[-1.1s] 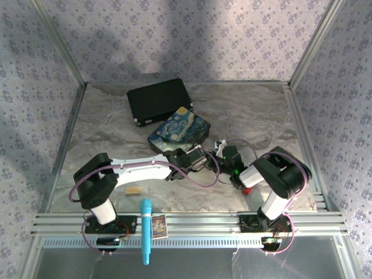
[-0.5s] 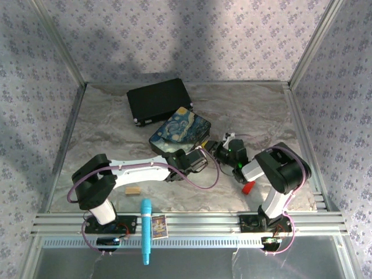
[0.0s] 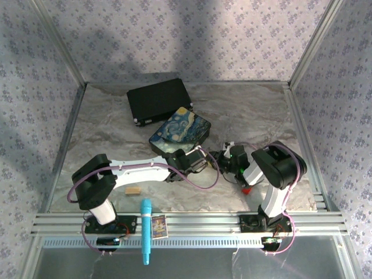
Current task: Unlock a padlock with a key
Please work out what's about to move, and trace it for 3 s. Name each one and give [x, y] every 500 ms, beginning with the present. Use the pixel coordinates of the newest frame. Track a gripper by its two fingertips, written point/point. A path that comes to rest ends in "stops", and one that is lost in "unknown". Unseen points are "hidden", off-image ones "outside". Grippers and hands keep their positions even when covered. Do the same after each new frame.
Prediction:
Starry Night painted box: [180, 133] [177, 135] [173, 137] stops
robot's left gripper: [175, 151]/[180, 157] [166, 151]/[174, 163] [149, 149]/[164, 159] [132, 152]/[150, 158] [113, 148]/[136, 143] [86, 150]/[107, 141] [91, 143]/[111, 137]
robot's right gripper: [205, 154]/[206, 155] [206, 159]/[207, 159] [209, 163]/[213, 164] [212, 166]/[221, 167] [222, 141]/[238, 141] [253, 135]/[274, 138] [255, 135]/[275, 138]

